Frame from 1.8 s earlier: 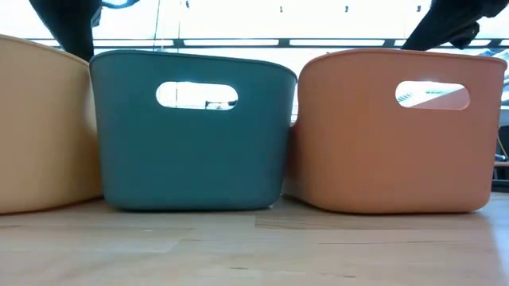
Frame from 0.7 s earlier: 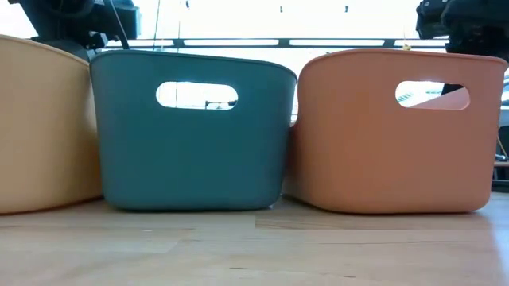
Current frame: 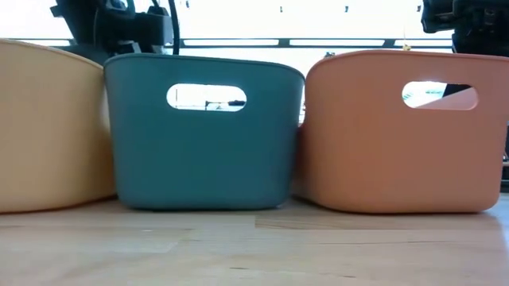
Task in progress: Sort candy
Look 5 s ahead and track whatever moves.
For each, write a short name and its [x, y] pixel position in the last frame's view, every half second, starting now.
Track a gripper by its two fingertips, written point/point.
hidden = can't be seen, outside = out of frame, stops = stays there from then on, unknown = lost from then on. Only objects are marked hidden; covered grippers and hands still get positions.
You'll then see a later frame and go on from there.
yellow plastic bin: [56, 126] [66, 132] stops
teal plastic bin: [204, 132] [220, 136] stops
robot's left gripper: [140, 123]/[140, 123] [160, 125]/[160, 125] [173, 41]/[173, 41] outside outside outside outside outside outside [3, 10]/[3, 10] [14, 71]/[14, 71]
robot's right gripper: [447, 105]/[447, 105] [447, 105]/[447, 105] [443, 39]/[443, 39] outside [485, 39]/[485, 39] [458, 75]/[458, 75] [434, 80]/[434, 80] outside outside outside outside

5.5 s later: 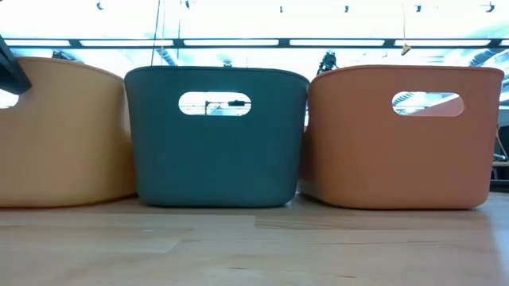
robot's left gripper: [23, 91]/[23, 91] [28, 91]/[28, 91] outside outside outside [114, 8]/[113, 8] [118, 3]/[118, 3] outside outside outside outside
robot's right gripper: outside outside [498, 10]/[498, 10] outside [465, 36]/[465, 36] [494, 86]/[494, 86] [498, 93]/[498, 93] outside outside outside outside

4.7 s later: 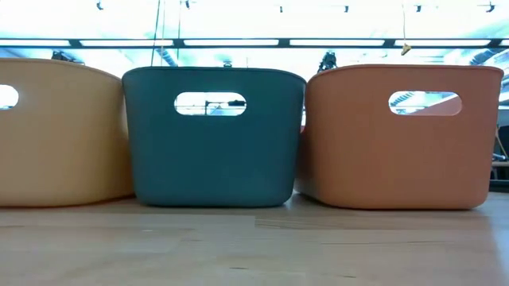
robot's left gripper: outside outside outside outside [146, 13]/[146, 13] [121, 39]/[121, 39] [132, 63]/[131, 63] [127, 88]/[127, 88] [129, 54]/[129, 54] outside [94, 50]/[94, 50]
robot's right gripper: outside outside outside outside outside [411, 14]/[411, 14] [409, 41]/[409, 41] [408, 53]/[408, 53] [394, 75]/[394, 75] stops

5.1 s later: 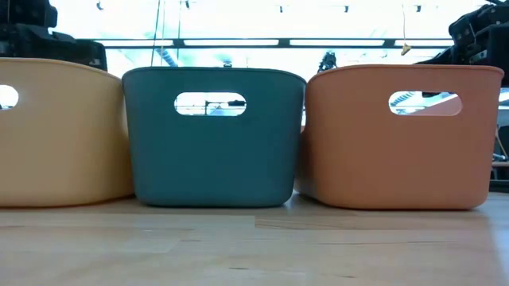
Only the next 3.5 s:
robot's left gripper: [91, 50]/[91, 50] [104, 66]/[103, 66] stops

